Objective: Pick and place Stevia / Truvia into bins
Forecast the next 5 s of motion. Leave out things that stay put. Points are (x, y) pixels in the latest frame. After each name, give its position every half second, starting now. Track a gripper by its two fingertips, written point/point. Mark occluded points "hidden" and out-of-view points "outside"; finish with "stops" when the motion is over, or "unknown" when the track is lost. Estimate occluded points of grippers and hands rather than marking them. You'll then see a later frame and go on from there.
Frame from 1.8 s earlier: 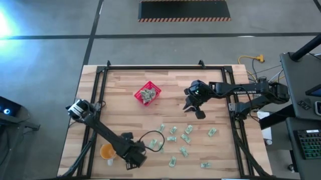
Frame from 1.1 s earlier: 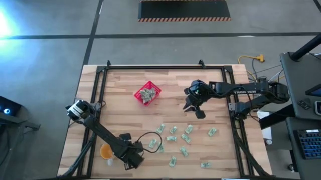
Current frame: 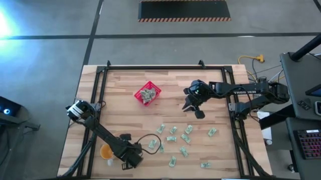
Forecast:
robot's left gripper: (128, 153)/(128, 154) (142, 137)/(142, 137) (148, 107)/(148, 107) (147, 92)/(147, 92) (145, 94)/(145, 94) (145, 91)/(146, 96) (146, 99)/(146, 103) stops
robot's right gripper: (183, 112)/(183, 110) (183, 111)/(182, 110) (183, 112)/(182, 110) (183, 111)/(182, 110) (183, 111)/(182, 110) (183, 112)/(182, 110) (189, 118)/(188, 117) (189, 127)/(188, 125) (190, 131)/(189, 128) (188, 133)/(186, 129) (188, 134)/(186, 129)

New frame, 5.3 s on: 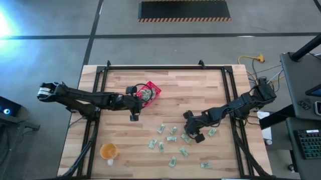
green sweetener packet: hidden hidden (165, 100) (156, 89) (154, 90) (153, 92) stops
robot's left gripper: (145, 101)/(145, 105) (145, 101)/(145, 105) (135, 101)/(136, 105) (134, 102)/(135, 107) (134, 103)/(134, 107) (134, 103)/(135, 107) (138, 107)/(139, 112) (150, 119)/(150, 123) (154, 130)/(153, 135) (154, 136)/(153, 141) (154, 138)/(153, 142)
robot's right gripper: (186, 132)/(185, 130) (175, 124)/(175, 124) (163, 101)/(163, 101) (152, 89)/(152, 89) (149, 90)/(149, 89) (150, 95)/(149, 91) (159, 104)/(158, 101) (176, 110)/(175, 107) (184, 109)/(184, 107) stops

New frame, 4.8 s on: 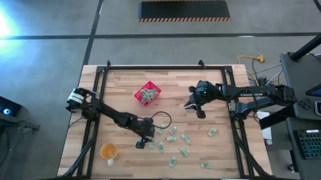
green sweetener packet: (152, 144) (153, 144) (153, 144) (153, 145) (153, 145) (153, 145) (153, 145) (152, 142) (155, 131) (156, 124) (157, 124)
robot's left gripper: (154, 137)/(152, 141) (155, 138)/(153, 142) (155, 140)/(154, 144) (156, 140)/(155, 144) (157, 140)/(155, 145) (157, 141)/(156, 145) (157, 141)/(155, 145) (155, 142)/(155, 142) (158, 128)/(158, 128) (152, 113)/(152, 114) (154, 128)/(154, 130)

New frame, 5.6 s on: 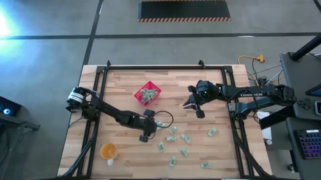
green sweetener packet: (157, 124) (156, 123) (156, 122) (154, 113) (148, 98) (147, 93) stops
robot's left gripper: (156, 125)/(155, 131) (155, 125)/(154, 127) (154, 125)/(154, 126) (154, 116)/(154, 116) (147, 102)/(147, 102) (143, 95)/(143, 95) (145, 96)/(145, 99) (144, 103)/(145, 107) (145, 110)/(145, 115) stops
robot's right gripper: (184, 108)/(183, 107) (184, 108)/(183, 107) (184, 108)/(183, 107) (184, 108)/(183, 107) (183, 108)/(183, 106) (183, 108)/(183, 106) (183, 108)/(183, 106) (184, 115)/(183, 113) (187, 127)/(186, 125) (175, 132)/(174, 131) (174, 135)/(171, 131)

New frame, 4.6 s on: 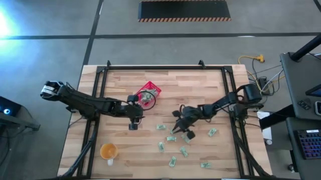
green sweetener packet: (173, 130) (173, 130) (173, 130) (165, 115) (156, 99) (153, 89) (151, 91) stops
robot's left gripper: (145, 111)/(145, 116) (144, 111)/(144, 116) (144, 111)/(144, 116) (144, 111)/(144, 116) (144, 111)/(144, 116) (144, 111)/(144, 116) (144, 111)/(144, 116) (144, 111)/(144, 116) (146, 113)/(146, 118) (158, 120)/(157, 125) (161, 123)/(160, 128)
robot's right gripper: (173, 133)/(172, 131) (174, 135)/(171, 131) (172, 132)/(171, 131) (164, 126)/(164, 126) (154, 97)/(154, 97) (153, 89)/(153, 89) (149, 89)/(149, 89) (149, 92)/(149, 90) (158, 98)/(158, 95) (175, 111)/(173, 107) (183, 112)/(182, 109)

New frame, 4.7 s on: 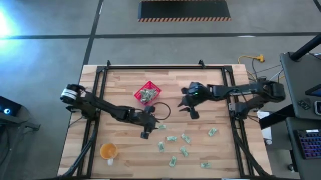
green sweetener packet: (161, 127) (161, 127) (161, 127) (160, 125) (160, 123) (152, 106) (152, 99) (151, 93) stops
robot's left gripper: (159, 123)/(158, 128) (161, 124)/(160, 128) (160, 126)/(160, 130) (160, 127)/(160, 128) (161, 123)/(161, 123) (155, 104)/(155, 105) (149, 90)/(149, 90) (149, 90)/(149, 90) (148, 88)/(150, 92) (147, 93)/(149, 98) (146, 95)/(148, 100)
robot's right gripper: (179, 111)/(178, 108) (185, 112)/(184, 109) (185, 111)/(184, 109) (185, 111)/(185, 109) (185, 111)/(185, 109) (185, 111)/(185, 109) (185, 111)/(185, 109) (185, 111)/(185, 109) (188, 117)/(187, 115) (193, 135)/(192, 133) (203, 133)/(202, 131)

